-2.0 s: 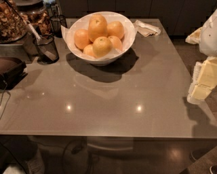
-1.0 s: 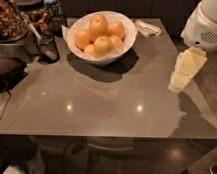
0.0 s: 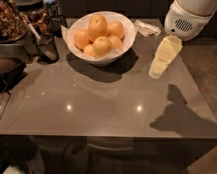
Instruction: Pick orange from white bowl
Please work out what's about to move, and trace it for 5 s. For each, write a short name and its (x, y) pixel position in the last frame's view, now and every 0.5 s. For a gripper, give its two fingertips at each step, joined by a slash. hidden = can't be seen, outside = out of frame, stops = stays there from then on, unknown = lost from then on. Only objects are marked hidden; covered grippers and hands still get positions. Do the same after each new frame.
robot gripper with pale yellow fingers: (154, 75)/(168, 28) (135, 59)/(154, 19) (127, 51)/(149, 13) (118, 45)/(148, 23) (104, 34)/(139, 19) (85, 30)/(122, 14) (77, 29)/(115, 13) (76, 28)/(112, 13) (76, 28)/(110, 14) (78, 29)/(109, 16) (79, 30)/(108, 18)

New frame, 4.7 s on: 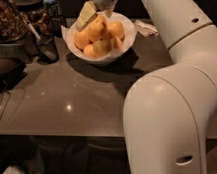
orange: (98, 30) (98, 30) (98, 30) (98, 30) (98, 30) (98, 30) (98, 30) (98, 30) (98, 30) (95, 30) (93, 29)
robot gripper with pale yellow fingers: (78, 29)/(108, 16) (79, 30)/(107, 19) (80, 32)/(107, 21) (80, 33)/(107, 22) (79, 36)/(106, 24) (80, 38)/(107, 27) (84, 38)/(107, 28) (89, 39)/(106, 28) (89, 39)/(106, 28) (87, 35)/(105, 27) (85, 33)/(104, 26)

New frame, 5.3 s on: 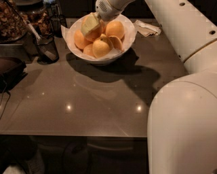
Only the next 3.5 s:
orange: (92, 28) (90, 23) (92, 22) (93, 22) (88, 17) (88, 17) (92, 22) (95, 24)
robot gripper with pale yellow fingers: (84, 33)/(103, 25) (82, 28)/(101, 21) (84, 27)/(103, 21) (84, 27)/(104, 21) (77, 22)/(100, 16) (74, 22)/(101, 16) (75, 27)/(105, 21) (79, 29)/(109, 24)

